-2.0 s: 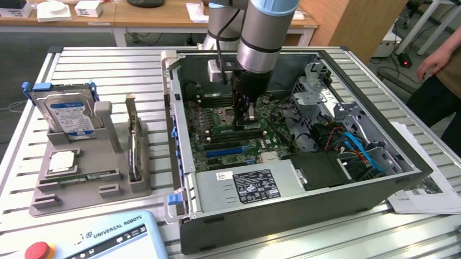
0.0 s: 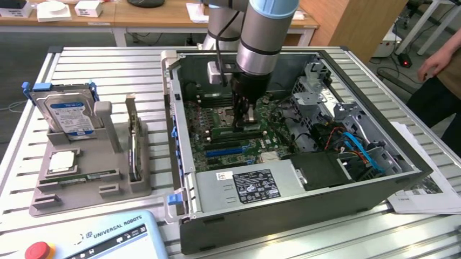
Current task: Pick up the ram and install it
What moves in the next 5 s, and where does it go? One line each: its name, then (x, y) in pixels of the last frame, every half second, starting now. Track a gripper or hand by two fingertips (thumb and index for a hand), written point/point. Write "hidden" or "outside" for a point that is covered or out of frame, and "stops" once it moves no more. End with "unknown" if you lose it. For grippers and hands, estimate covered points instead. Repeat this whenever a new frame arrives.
human hand on the left: (434, 75)/(421, 81) (434, 75)/(421, 81) (434, 75)/(421, 81) (433, 75)/(421, 81) (433, 75)/(422, 81) (436, 76)/(424, 82) (444, 82)/(433, 87) (449, 85)/(438, 90) (452, 85)/(442, 90) (455, 86)/(445, 91) (458, 87)/(448, 92)

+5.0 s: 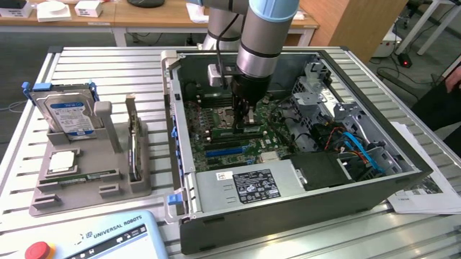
human hand on the left: (458, 87)/(448, 92) (458, 87)/(448, 92) (457, 88)/(447, 93) outside outside outside outside outside outside outside (428, 67)/(429, 73)

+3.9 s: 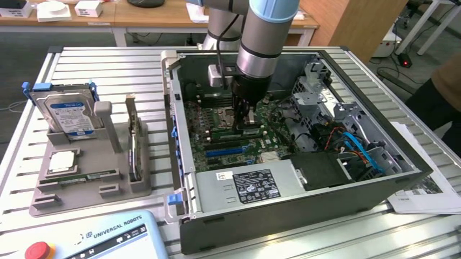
black robot gripper: (238, 134)/(237, 128) (238, 134)/(237, 128) (238, 134)/(237, 128) (238, 133)/(237, 128) (238, 132)/(237, 126) (238, 130)/(238, 125) (239, 129)/(238, 124) (239, 128)/(238, 122) stops

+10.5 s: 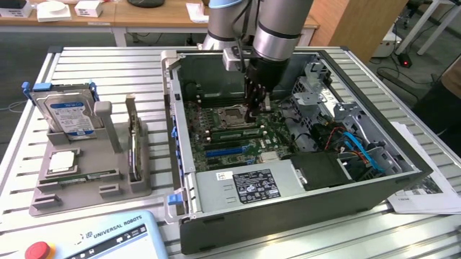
human hand on the right: outside outside outside outside outside outside outside (422, 242)/(417, 156) (401, 178)/(387, 86) outside outside

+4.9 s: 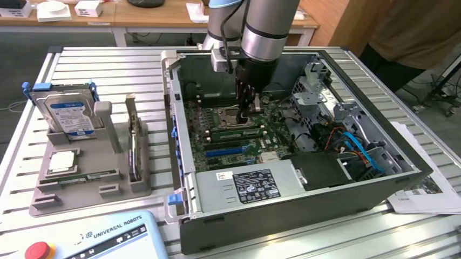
black robot gripper: (241, 123)/(241, 120) (241, 123)/(241, 120) (241, 123)/(241, 120) (242, 124)/(241, 121) (242, 124)/(241, 121) (243, 124)/(243, 122) (247, 124)/(246, 122) (250, 124)/(249, 122) (253, 124)/(252, 122) (256, 124)/(255, 122) (257, 124)/(256, 122)

